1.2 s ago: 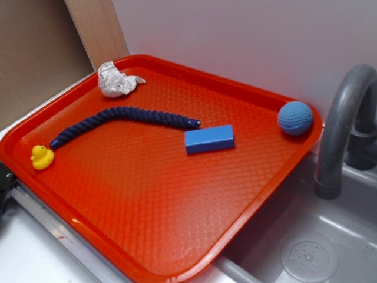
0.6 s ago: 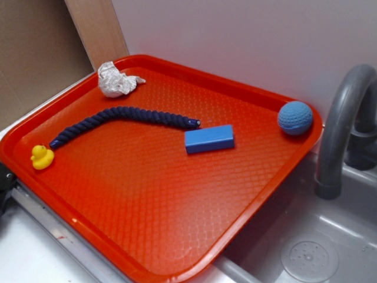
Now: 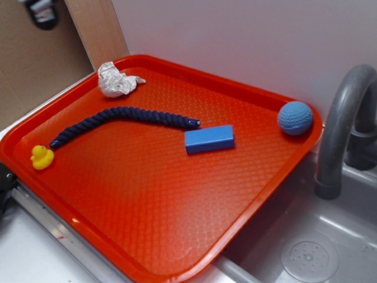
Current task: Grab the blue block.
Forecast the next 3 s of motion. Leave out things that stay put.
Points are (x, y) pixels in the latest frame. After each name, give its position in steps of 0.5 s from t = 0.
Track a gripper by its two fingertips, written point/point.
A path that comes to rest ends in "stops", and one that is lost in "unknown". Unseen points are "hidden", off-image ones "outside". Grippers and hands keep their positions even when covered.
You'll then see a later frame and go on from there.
blue rectangular block: (209, 139) (209, 139) (209, 139) (209, 139) (211, 138) (215, 136) (216, 135)
robot's right gripper: outside/(43, 14) (121, 22)/(123, 50) (156, 67)/(153, 93) (166, 107)/(164, 133) (183, 120)/(182, 147) (192, 131)/(192, 154) (181, 128)/(182, 149)

